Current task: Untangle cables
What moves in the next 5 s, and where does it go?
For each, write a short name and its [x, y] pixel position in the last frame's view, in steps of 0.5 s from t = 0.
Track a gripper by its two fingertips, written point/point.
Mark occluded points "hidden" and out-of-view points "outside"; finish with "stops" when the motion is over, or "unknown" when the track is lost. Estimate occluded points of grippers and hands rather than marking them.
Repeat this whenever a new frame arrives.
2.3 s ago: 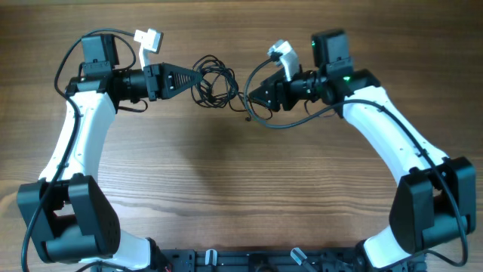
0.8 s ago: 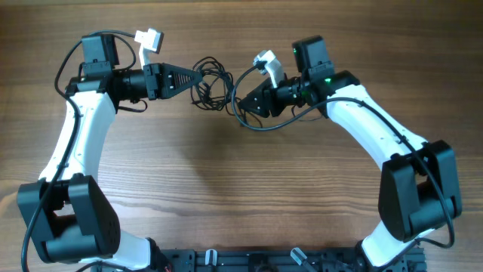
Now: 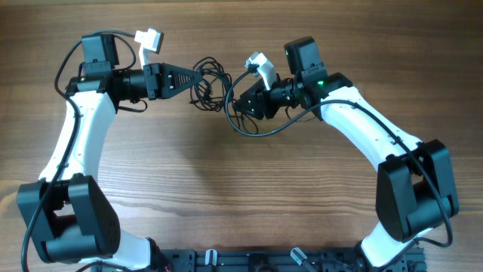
tangled black cables: [217, 91] [217, 89] [215, 85] [216, 86] [215, 87] [211, 91] [213, 94] [224, 96] [227, 97] [233, 94] [238, 93]
robot's left gripper: [200, 76]/[200, 76] [200, 76]/[200, 76] [200, 79]/[200, 79] [192, 83]/[192, 83] [184, 86]/[184, 86] [181, 87]/[181, 87] [195, 88]/[195, 88] [206, 89]/[206, 89] [208, 97]/[209, 97] [196, 108]/[220, 103] [198, 91]/[219, 86]
robot's right gripper: [234, 107]/[241, 98] [238, 101]/[240, 99] [230, 91]/[230, 91] [233, 75]/[233, 75] [238, 66]/[238, 66] [239, 55]/[239, 55] [269, 69]/[269, 69] [274, 86]/[274, 86] [273, 90]/[273, 90] [273, 93]/[273, 93] [270, 93]/[270, 94]

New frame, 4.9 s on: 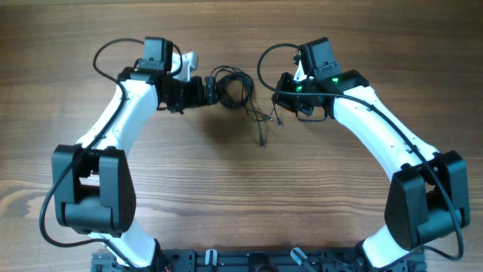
tangled black cables: [239, 93] [237, 92] [240, 95] [240, 94] [238, 93] [235, 93] [234, 95] [233, 98] [229, 104] stops
robot's left gripper: [195, 101]/[222, 96] [197, 85]/[222, 79] [222, 78]/[239, 77] [232, 87]/[236, 87] [220, 72]/[220, 72] [205, 88]/[205, 88] [173, 91]/[177, 89] [165, 98]/[188, 84] stops
robot's right gripper: [274, 98]/[274, 98] [258, 88]/[258, 88] [265, 108]/[266, 108] [266, 109]/[266, 109] [249, 87]/[251, 88] [235, 92]/[236, 93] [208, 126]/[214, 123] [199, 125]/[217, 113] [190, 140]/[205, 123] [193, 129]/[202, 112] [206, 112]/[233, 102]

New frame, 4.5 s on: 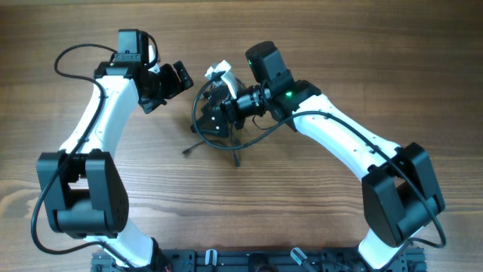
tangled black cables: [227, 105] [227, 105] [228, 104] [230, 104] [228, 100] [228, 89] [229, 83] [231, 82] [230, 83] stops
robot's left gripper: [162, 99]/[191, 82] [167, 97]/[190, 84] [188, 85]/[211, 76] [200, 97]/[227, 92] [213, 98]/[213, 98] [215, 76]/[215, 75] [222, 75]/[222, 75] [231, 74]/[231, 74] [235, 79]/[235, 79] [234, 81]/[234, 81] [217, 73]/[217, 73]
robot's right gripper: [193, 129]/[202, 112] [210, 109]/[237, 99] [245, 94]/[275, 94] [261, 100]/[291, 105] [260, 104]/[289, 108] [267, 58]/[277, 59] [250, 78]/[257, 81] [237, 84]/[249, 85] [245, 79]/[257, 81] [242, 80]/[261, 82] [270, 74]/[284, 81]

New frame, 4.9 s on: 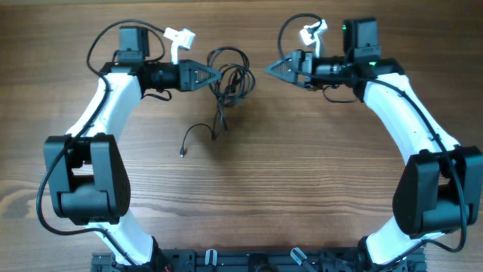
tangled black cables: [228, 85] [226, 85] [224, 84] [222, 83] [222, 80] [224, 80] [227, 79] [227, 81] [227, 82] [226, 73] [225, 73]
robot's left gripper: [219, 74]/[219, 74] [218, 70]/[218, 70] [218, 69]/[218, 69] [218, 69]/[218, 69] [218, 69]/[218, 69] [223, 71]/[223, 71] [223, 71]/[223, 71] [223, 71]/[223, 71] [223, 71]/[223, 71] [222, 59]/[222, 59] [220, 56]/[220, 55]
robot's right gripper: [269, 71]/[282, 77] [264, 83]/[281, 90] [234, 98]/[250, 100] [229, 87]/[242, 88] [229, 83]/[242, 87] [222, 80]/[235, 84] [239, 69]/[254, 78] [244, 82]/[260, 91] [246, 93]/[263, 101] [235, 96]/[253, 102] [230, 88]/[246, 94]

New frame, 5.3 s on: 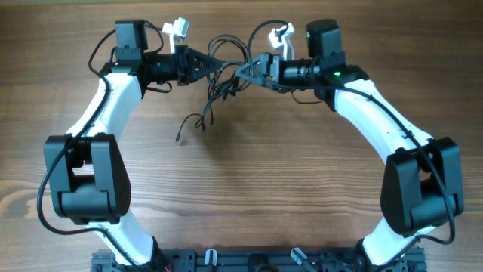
tangled black cables: [225, 76] [229, 79] [238, 85] [242, 91] [247, 91] [241, 95] [236, 98] [232, 102] [230, 107] [237, 110] [232, 106]
robot's left gripper: [220, 65]/[220, 64] [224, 68]/[224, 68] [231, 76]/[232, 76] [222, 80]/[231, 77] [251, 98]/[262, 99] [256, 100]/[256, 100] [240, 94]/[240, 94] [231, 101]/[231, 101] [229, 110]/[229, 110] [238, 112]/[239, 113] [243, 112]/[243, 112]
robot's right gripper: [238, 72]/[251, 78] [238, 74]/[251, 81] [246, 76]/[246, 77] [251, 83]/[252, 83] [254, 82]/[255, 82] [256, 84]/[257, 84] [248, 79]/[270, 89] [257, 85]/[274, 91] [243, 80]/[255, 82] [243, 82]/[255, 85] [260, 91]/[260, 91]

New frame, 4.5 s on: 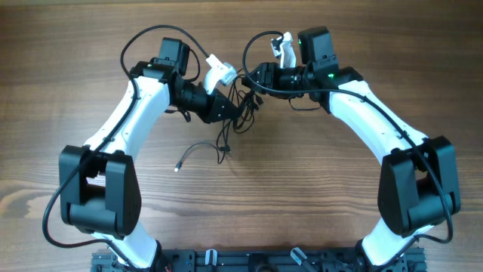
tangled black cables: [237, 110] [232, 106] [228, 101] [227, 95] [230, 92] [232, 91] [235, 90] [237, 89] stops
robot's left gripper: [238, 112]/[239, 113] [243, 112]/[243, 112] [210, 89]/[210, 89] [184, 82]/[184, 82] [145, 84]/[145, 84] [125, 107]/[143, 83] [169, 98]/[187, 82] [216, 100]/[233, 92] [221, 97]/[226, 94] [217, 94]/[224, 87] [220, 97]/[228, 90]
robot's right gripper: [243, 82]/[255, 85] [260, 91]/[260, 91] [260, 92]/[260, 92] [260, 93]/[260, 93] [280, 90]/[280, 90] [287, 88]/[287, 88] [282, 87]/[283, 87] [264, 85]/[264, 85] [256, 86]/[256, 86] stops

